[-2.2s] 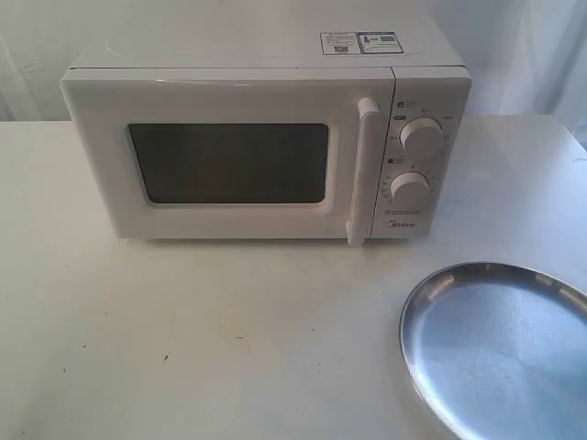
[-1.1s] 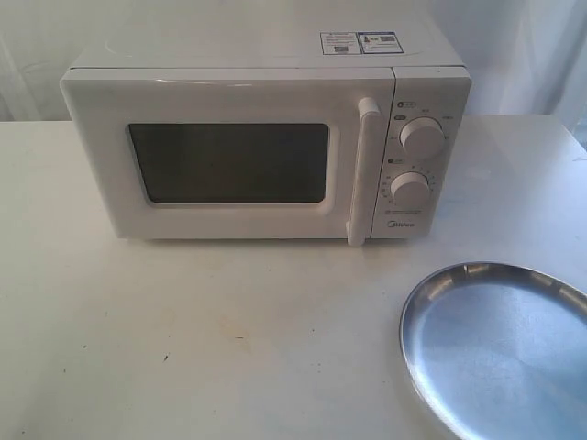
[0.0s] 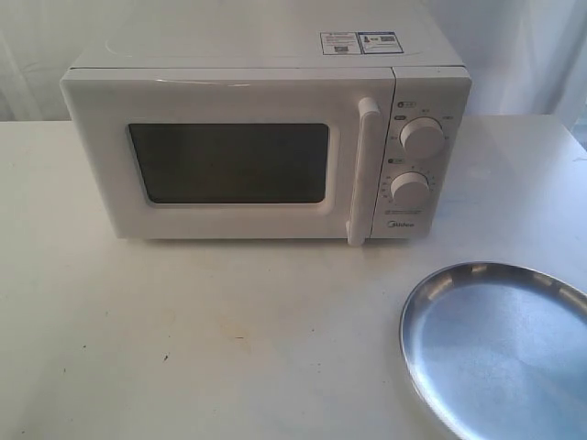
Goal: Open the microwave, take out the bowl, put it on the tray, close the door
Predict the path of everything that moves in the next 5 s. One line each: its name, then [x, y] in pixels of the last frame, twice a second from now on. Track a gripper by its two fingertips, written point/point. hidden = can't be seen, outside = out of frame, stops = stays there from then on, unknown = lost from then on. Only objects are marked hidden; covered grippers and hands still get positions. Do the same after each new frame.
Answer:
robot's right gripper: outside [479, 111]/[479, 111] [388, 212]/[388, 212] [368, 206]/[395, 181] [356, 213]/[376, 191] [352, 195]/[369, 174] [343, 209]/[356, 189] [372, 206]/[388, 188] [360, 195]/[375, 179] [344, 196]/[358, 179] [342, 193]/[350, 183]

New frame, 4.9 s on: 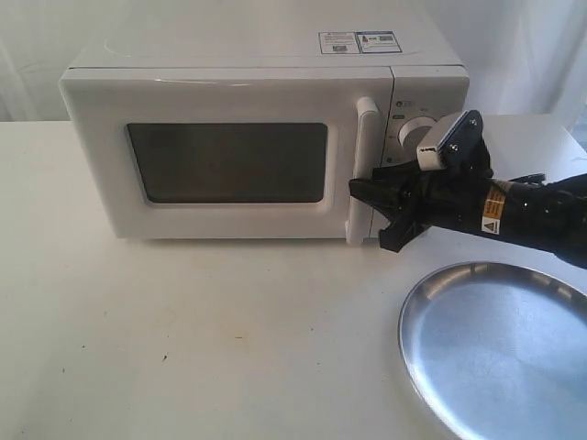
white microwave door: [227, 156] [227, 156] [227, 156] [227, 156] [227, 167] [225, 181] [223, 194] [218, 201] [186, 227] [119, 254] [74, 262]
robot's right gripper: [344, 192]/[352, 182] [341, 197]/[349, 188] [339, 200]/[346, 189] [342, 203]/[349, 191] [326, 262]/[327, 249] [354, 269]/[359, 256] [429, 186]/[429, 185] [391, 137]/[391, 137] [337, 187]/[337, 187] [265, 187]/[265, 186] [232, 196]/[249, 163]

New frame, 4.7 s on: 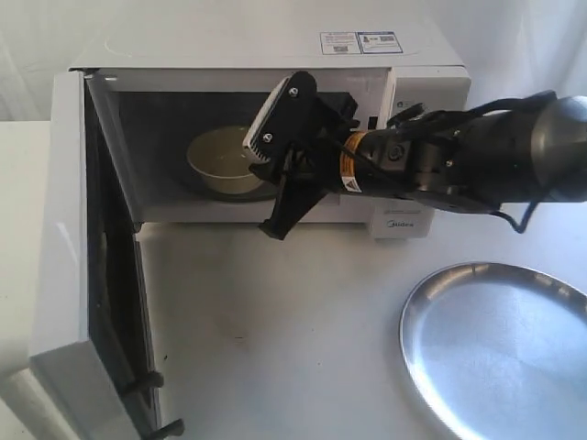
white microwave door: [88, 262] [65, 261] [57, 261] [57, 261] [57, 261] [57, 261] [57, 261] [57, 261] [57, 261] [57, 261] [98, 257]
cream bowl: [233, 159] [233, 159] [236, 158] [270, 175] [389, 249] hidden hidden hidden hidden [533, 347] [533, 347]
robot's right gripper: [249, 176]/[260, 156] [211, 201]/[226, 168] [222, 196]/[231, 177] [204, 206]/[206, 203] [403, 317]/[406, 314] [480, 366]/[483, 363] [458, 363]/[498, 340] [311, 250]/[317, 244] outside/[0, 163] outside outside

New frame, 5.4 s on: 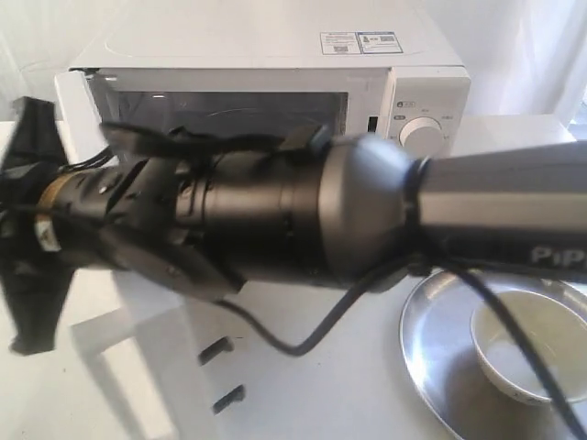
white microwave door: [139, 252] [213, 196] [229, 156] stops
robot's right gripper: outside [377, 46]/[377, 46] outside [418, 190]/[418, 190] outside outside outside outside outside outside outside

